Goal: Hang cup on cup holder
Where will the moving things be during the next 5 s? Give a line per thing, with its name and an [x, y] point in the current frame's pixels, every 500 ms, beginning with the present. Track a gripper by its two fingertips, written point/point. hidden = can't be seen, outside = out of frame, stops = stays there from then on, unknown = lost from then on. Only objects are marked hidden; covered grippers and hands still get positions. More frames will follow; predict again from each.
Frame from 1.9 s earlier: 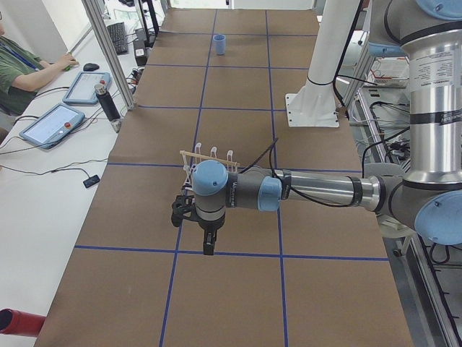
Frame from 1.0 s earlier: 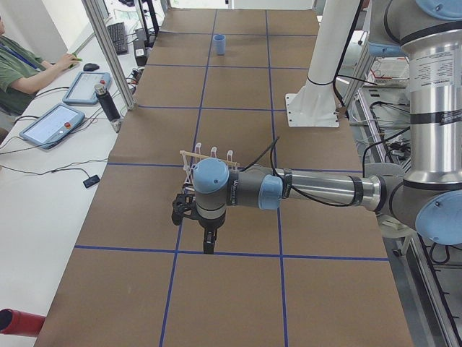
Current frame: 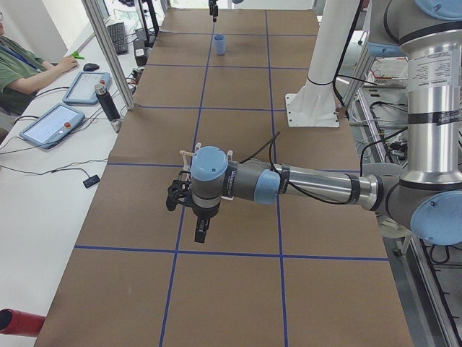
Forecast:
light blue cup: [219, 44] [219, 44] [219, 44] [218, 43] [214, 42] [211, 41] [211, 45] [219, 43] [228, 38] [235, 32] [240, 26]
robot's left gripper: [201, 239]/[207, 214] [201, 239]/[207, 215] [201, 240]/[207, 215] [203, 241]/[209, 216] [201, 239]/[208, 214] [194, 230]/[202, 206] [184, 200]/[189, 177] [191, 150]/[189, 128] [206, 105]/[199, 83] [219, 75]/[210, 55] [235, 51]/[226, 31]
robot's right gripper: [214, 22]/[211, 16] [216, 34]/[213, 29] [219, 39]/[215, 34] [219, 41]/[217, 38] [216, 39]/[216, 39] [210, 36]/[209, 35] [209, 40]/[209, 40] [219, 49]/[219, 49] [228, 42]/[228, 43] [235, 35]/[235, 36] [240, 33]/[240, 33]

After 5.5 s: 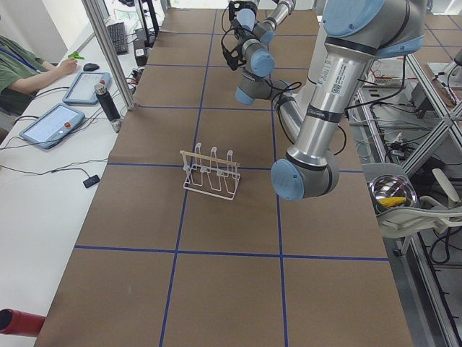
light blue cup: [245, 20] [246, 20] [246, 20] [247, 21] [248, 22] [248, 22] [248, 22] [245, 26] [238, 36] [231, 45] [225, 60]
robot's left gripper: [243, 44]/[234, 25] [247, 42]/[238, 23] [251, 41]/[242, 23] [251, 40]/[242, 23] [250, 39]/[243, 24] [250, 38]/[243, 25] [249, 37]/[243, 25] [250, 38]/[243, 25] [248, 37]/[242, 25] [236, 47]/[232, 32] [226, 65]/[223, 51]
robot's right gripper: [244, 29]/[244, 30] [243, 28]/[243, 29] [244, 30]/[244, 31] [245, 31]/[245, 32] [246, 32]/[246, 33] [246, 31]/[246, 32] [246, 28]/[246, 34] [247, 20]/[247, 38] [245, 21]/[244, 39] [228, 25]/[226, 38] [204, 25]/[202, 30]

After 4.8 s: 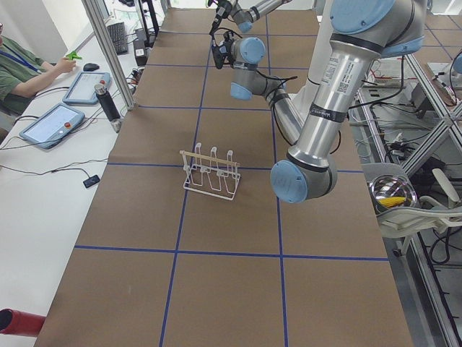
light blue cup: [227, 51] [222, 70] [217, 90] [205, 107] [193, 122] [192, 127] [191, 132] [192, 139] [195, 146] [198, 153] [200, 154]
robot's left gripper: [229, 57]/[226, 43] [226, 73]/[224, 59] [218, 89]/[219, 77] [206, 105]/[208, 96] [191, 119]/[194, 110] [187, 125]/[190, 116] [187, 129]/[190, 120] [190, 135]/[193, 126] [193, 136]/[196, 127] [193, 143]/[196, 135] [193, 146]/[197, 134]
robot's right gripper: [214, 27]/[211, 36] [196, 22]/[195, 22] [192, 17]/[190, 10] [202, 19]/[199, 11] [212, 21]/[210, 13] [217, 21]/[214, 13] stops

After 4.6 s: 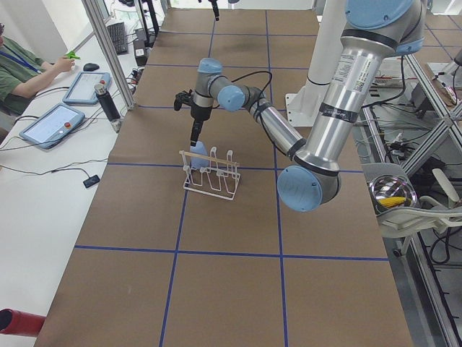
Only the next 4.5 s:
robot's left gripper: [193, 146]/[197, 135] [193, 145]/[197, 133] [188, 149]/[191, 134] [183, 187]/[187, 168] [191, 223]/[191, 199] [203, 245]/[203, 219] [210, 254]/[211, 229] stops
robot's right gripper: [218, 21]/[215, 13] [220, 22]/[218, 15] [218, 19]/[216, 12] [218, 16]/[216, 9] [223, 12]/[223, 6] [227, 9]/[228, 4] stops

